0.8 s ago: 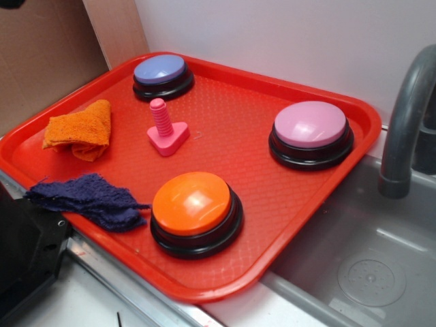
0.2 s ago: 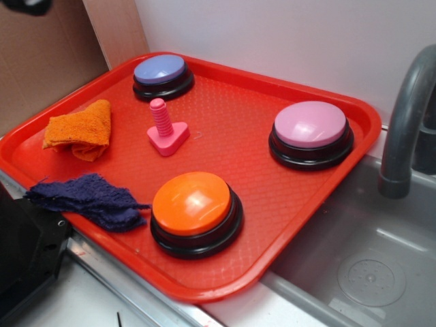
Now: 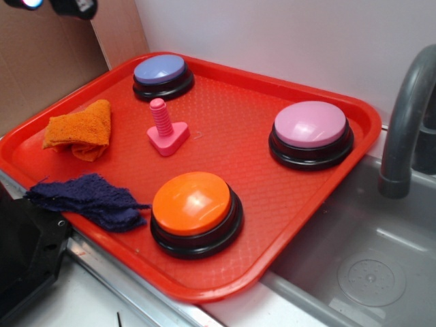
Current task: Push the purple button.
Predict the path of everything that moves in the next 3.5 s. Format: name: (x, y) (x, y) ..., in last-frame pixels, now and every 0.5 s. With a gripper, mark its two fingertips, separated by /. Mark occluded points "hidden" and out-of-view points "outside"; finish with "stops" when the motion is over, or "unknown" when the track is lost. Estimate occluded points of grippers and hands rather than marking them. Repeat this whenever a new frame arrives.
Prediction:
robot's right gripper: (36, 14)/(79, 23) (93, 45)/(133, 52) (114, 63)/(152, 72) (133, 67)/(168, 76) (135, 67)/(170, 76) (128, 62)/(163, 72) (122, 41)/(154, 53) (107, 34)/(141, 46)

